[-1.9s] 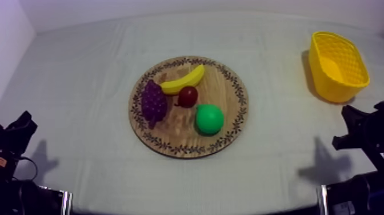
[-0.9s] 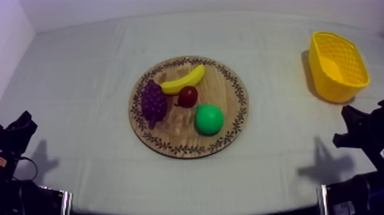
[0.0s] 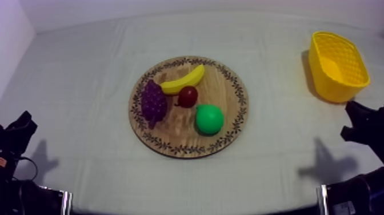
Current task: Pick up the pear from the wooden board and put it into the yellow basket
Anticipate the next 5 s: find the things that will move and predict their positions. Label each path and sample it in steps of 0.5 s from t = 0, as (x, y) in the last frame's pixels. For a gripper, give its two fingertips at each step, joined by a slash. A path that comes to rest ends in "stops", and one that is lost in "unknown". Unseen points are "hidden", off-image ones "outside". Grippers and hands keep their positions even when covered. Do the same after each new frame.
green toy pear: (209, 120) (209, 120) (209, 120) (209, 120) (209, 120) (210, 120) (211, 120) (212, 119) (213, 119) (214, 118) (264, 84)
robot's right gripper: (348, 107)/(349, 107) (353, 62)/(360, 61) (322, 20)/(334, 16) (265, 88)/(290, 61) (237, 106)/(264, 78) (217, 119)/(243, 92) (207, 132)/(232, 103) (202, 135)/(227, 107) (200, 130)/(224, 106) (205, 125)/(224, 107) (230, 63)/(255, 52)

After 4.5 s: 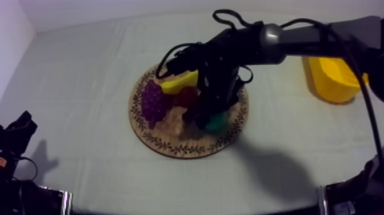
green toy pear: (214, 118) (264, 84) (314, 49) (345, 35) (345, 50) (342, 64) (341, 74) stops
robot's right gripper: (205, 125)/(224, 107) (230, 63)/(255, 52) (309, 9)/(335, 12) (332, 43)/(354, 49) (332, 57)/(353, 62) (328, 62)/(351, 66) (326, 60)/(356, 66) (342, 46)/(349, 48) (361, 47)/(361, 47) (361, 92)/(362, 92) (352, 113)/(354, 112)

